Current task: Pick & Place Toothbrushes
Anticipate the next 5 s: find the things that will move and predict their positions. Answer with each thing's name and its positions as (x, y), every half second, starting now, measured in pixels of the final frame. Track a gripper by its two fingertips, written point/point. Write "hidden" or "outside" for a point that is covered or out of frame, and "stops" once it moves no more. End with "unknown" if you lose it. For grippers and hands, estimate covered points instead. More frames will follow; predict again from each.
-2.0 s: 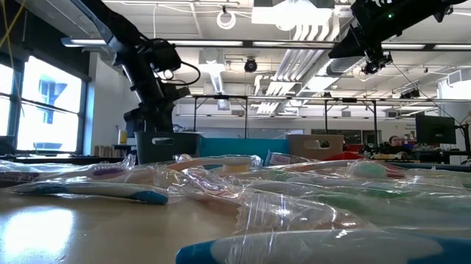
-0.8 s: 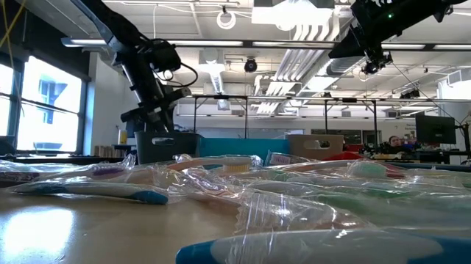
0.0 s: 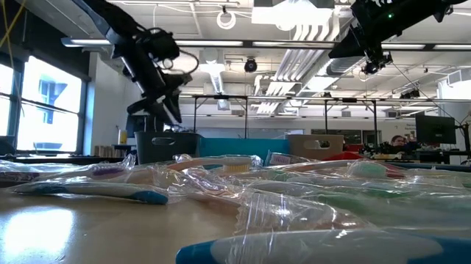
robot's left gripper: (174, 124)/(182, 120) (173, 89)/(179, 84) (181, 51)/(184, 44) (174, 44)/(178, 35) (171, 39)/(176, 28) (168, 51)/(175, 39) (158, 73)/(162, 68) (122, 101)/(123, 100) (125, 102)/(126, 101) (160, 71)/(161, 70) (175, 84)/(176, 83)

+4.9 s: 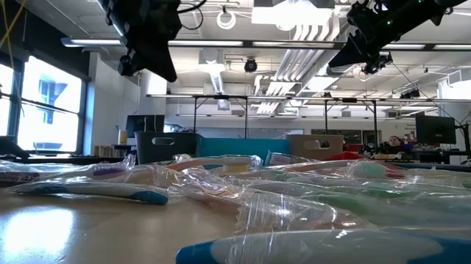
robot's left gripper: (174, 81)/(175, 80) (176, 91)/(176, 91) (205, 72)/(206, 71) (231, 101)/(232, 100) (236, 90)/(237, 89) (216, 76)/(217, 75) (205, 83)/(206, 82) (194, 94)/(194, 93) stops
robot's right gripper: (329, 66)/(329, 66) (329, 65)/(329, 65) (327, 32)/(327, 32) (353, 19)/(353, 19) (353, 28)/(353, 28) (327, 63)/(327, 63) (323, 97)/(323, 97) (323, 133)/(323, 133) (324, 137)/(321, 143) (324, 151)/(321, 155) (331, 171)/(327, 173)

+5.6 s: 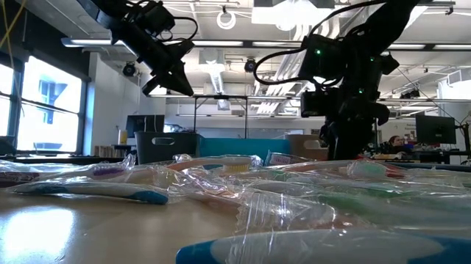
wrapped toothbrush with purple bristles: (322, 165) (321, 159) (319, 154) (309, 84) (309, 32) (292, 23) (271, 58) (251, 92) (242, 120) (247, 126) (263, 141)
robot's left gripper: (192, 95)/(193, 94) (192, 95)/(193, 94) (192, 95)/(193, 94) (192, 95)/(193, 94) (192, 95)/(193, 94) (191, 95)/(192, 94) (184, 89)/(185, 89) (179, 84)/(180, 84) stops
robot's right gripper: (334, 176)/(330, 178) (332, 177)/(331, 177) (327, 163)/(327, 163) (307, 89)/(307, 90) (303, 33)/(303, 35) (284, 19)/(285, 21) (252, 41)/(253, 43) (235, 100)/(236, 102) (241, 126)/(242, 126) (243, 133)/(244, 133) (241, 137)/(245, 138)

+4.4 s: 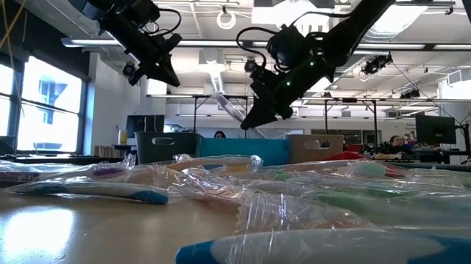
wrapped toothbrush with purple bristles: (244, 122) (263, 141) hidden hidden hidden hidden hidden hidden hidden hidden hidden
robot's left gripper: (179, 85)/(180, 85) (179, 85)/(180, 85) (177, 87)/(178, 87) (176, 88)/(177, 87) (176, 88)/(177, 87) (176, 89)/(177, 88) (172, 92)/(173, 91) stops
robot's right gripper: (242, 128)/(243, 128) (241, 137)/(244, 138) (241, 94)/(245, 97) (251, 49)/(254, 53) (258, 48)/(258, 49) (275, 52)/(275, 52) (299, 58)/(299, 58) (311, 70)/(311, 70) (314, 112)/(317, 113) (319, 150)/(333, 154) (312, 156)/(323, 159)

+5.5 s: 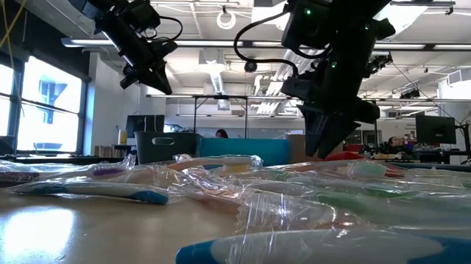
wrapped pink and white toothbrush: (318, 171) (318, 171) (317, 170) (314, 166) (292, 122) (296, 63) (297, 63) (298, 88) (299, 114) (301, 136) (303, 137)
robot's left gripper: (170, 94)/(171, 93) (170, 94)/(170, 94) (169, 95)/(170, 94) (169, 95)/(170, 94) (169, 95)/(170, 94) (169, 94)/(170, 94) (175, 89)/(176, 89) (178, 86)/(179, 85) stops
robot's right gripper: (309, 155)/(320, 157) (314, 178)/(325, 179) (319, 179)/(322, 179) (321, 177)/(321, 177) (304, 121)/(304, 121) (300, 67)/(300, 67) (299, 66)/(299, 66) (295, 92)/(295, 92) (296, 122)/(296, 122) (302, 135)/(302, 135) (306, 138)/(306, 138)

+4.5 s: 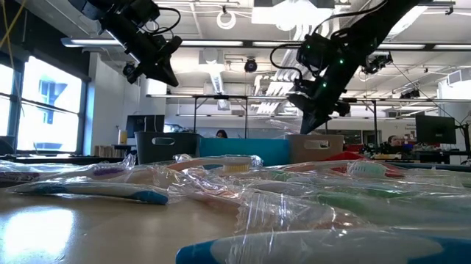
wrapped pink and white toothbrush: (301, 136) (303, 137) (304, 139) (306, 142) stops
robot's right gripper: (302, 135)/(302, 135) (306, 138)/(306, 138) (310, 142)/(310, 142) (311, 143)/(311, 143) (307, 142)/(313, 142) (303, 95)/(308, 97) (303, 71)/(304, 72) (298, 59)/(298, 59) (301, 44)/(301, 44) (299, 57)/(299, 58) (291, 77)/(291, 86)

